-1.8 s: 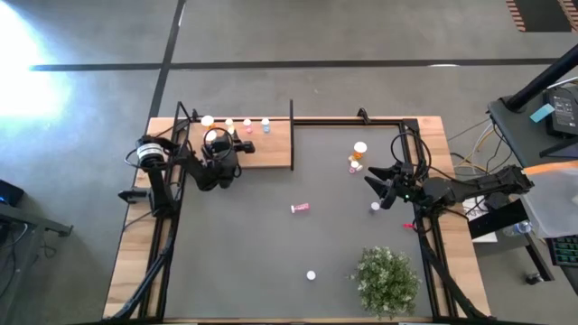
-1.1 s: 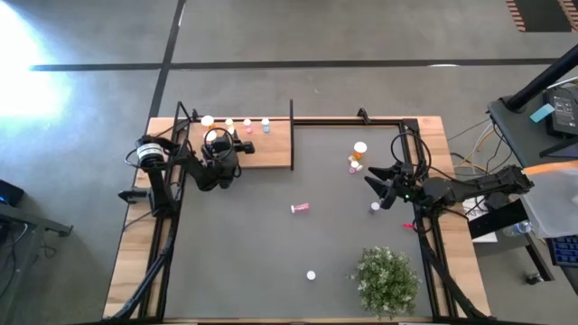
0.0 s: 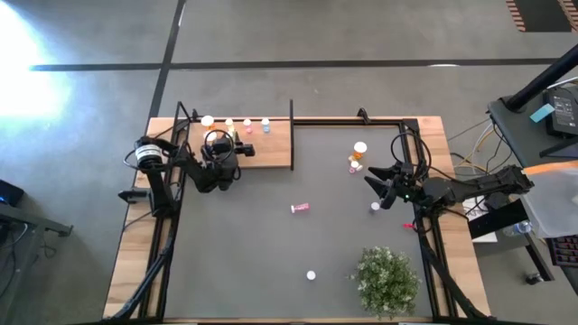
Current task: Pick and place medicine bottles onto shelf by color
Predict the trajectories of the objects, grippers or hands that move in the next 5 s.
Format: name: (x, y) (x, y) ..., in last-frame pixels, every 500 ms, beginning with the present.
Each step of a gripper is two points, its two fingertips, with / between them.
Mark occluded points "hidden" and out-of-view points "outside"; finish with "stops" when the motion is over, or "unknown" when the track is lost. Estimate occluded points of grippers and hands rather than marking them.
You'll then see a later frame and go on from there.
robot's left gripper: (227, 134)/(236, 133) (224, 139)/(235, 138) (234, 149)/(248, 151) (257, 167)/(270, 174) (274, 177)/(286, 183) (287, 193)/(299, 194) (294, 212)/(304, 206) (294, 206)/(306, 209) (298, 200)/(306, 214) stops

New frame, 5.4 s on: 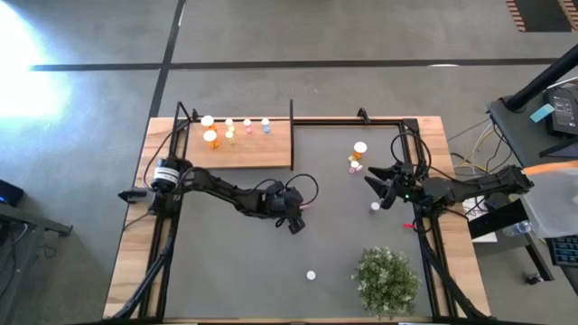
pink medicine bottle with white cap: (300, 208) (296, 205) (281, 201) (266, 198) (250, 194) stops
robot's left gripper: (300, 202)/(303, 209) (294, 204)/(296, 208) (266, 202)/(269, 205) (250, 198)/(253, 201) (251, 196)/(254, 199) (249, 193)/(256, 200) (252, 190)/(264, 202) (247, 182)/(264, 179) (246, 201)/(257, 184) (254, 214)/(255, 192) (251, 203)/(249, 182)

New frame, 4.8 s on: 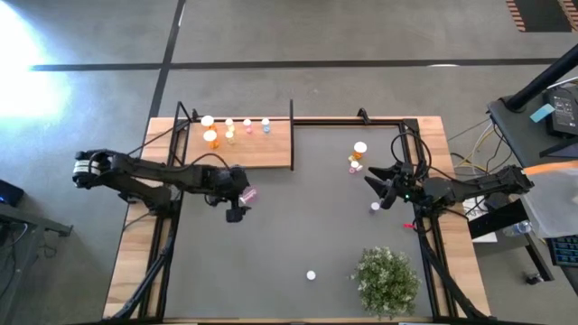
pink medicine bottle with white cap: (248, 196) (248, 196) (248, 196) (249, 196) (249, 195) (250, 195) (249, 190) (247, 176) (243, 161) (243, 151) (247, 149)
robot's left gripper: (252, 205)/(250, 185) (251, 202)/(248, 182) (251, 203)/(248, 183) (251, 202)/(249, 187) (251, 200)/(250, 192) (251, 198)/(251, 194) (250, 190)/(252, 187) (250, 179)/(253, 177) (243, 154)/(247, 154) (241, 145)/(245, 145) (246, 144)/(251, 144)

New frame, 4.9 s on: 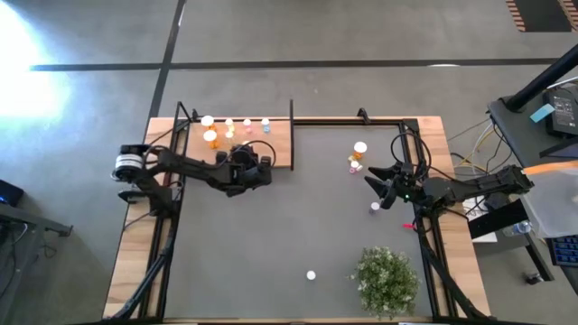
robot's left gripper: (246, 145)/(251, 145) (245, 139)/(249, 139) (244, 138)/(249, 137) (247, 136)/(251, 136) (248, 137)/(252, 137) (249, 137)/(253, 137) (246, 138)/(255, 138) (248, 138)/(258, 138) (246, 135)/(256, 135) (257, 141)/(266, 143) (261, 146)/(269, 149)

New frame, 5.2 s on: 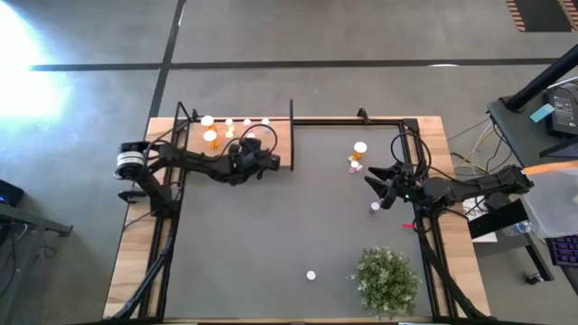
robot's left gripper: (259, 145)/(268, 147) (254, 141)/(263, 142) (254, 141)/(263, 142) (263, 151)/(272, 154) (266, 167)/(275, 171) (239, 174)/(246, 182) (222, 165)/(229, 172) (214, 158)/(223, 165) (249, 190)/(252, 201) (235, 178)/(238, 189) (226, 172)/(230, 182)

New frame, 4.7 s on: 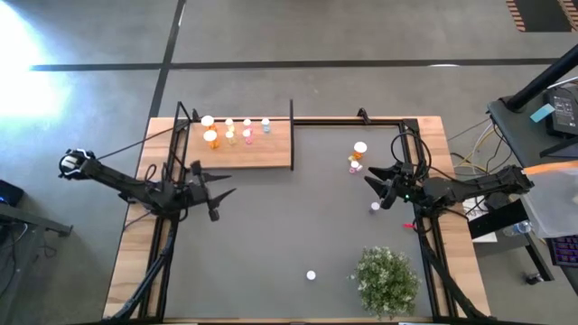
robot's left gripper: (229, 174)/(233, 185) (225, 172)/(230, 182) (226, 173)/(231, 183) (228, 175)/(232, 184) (236, 195)/(236, 206) (236, 199)/(236, 210) (226, 172)/(231, 181) (225, 172)/(230, 181) (211, 153)/(218, 160) (199, 141)/(207, 147) (201, 142)/(209, 148)
robot's right gripper: (365, 178)/(369, 170) (365, 178)/(369, 170) (365, 178)/(369, 170) (369, 172)/(372, 163) (373, 166)/(378, 157) (375, 164)/(379, 155) (374, 165)/(379, 155) (372, 166)/(377, 157) (363, 165)/(372, 156) (357, 172)/(367, 166) (343, 191)/(352, 184)

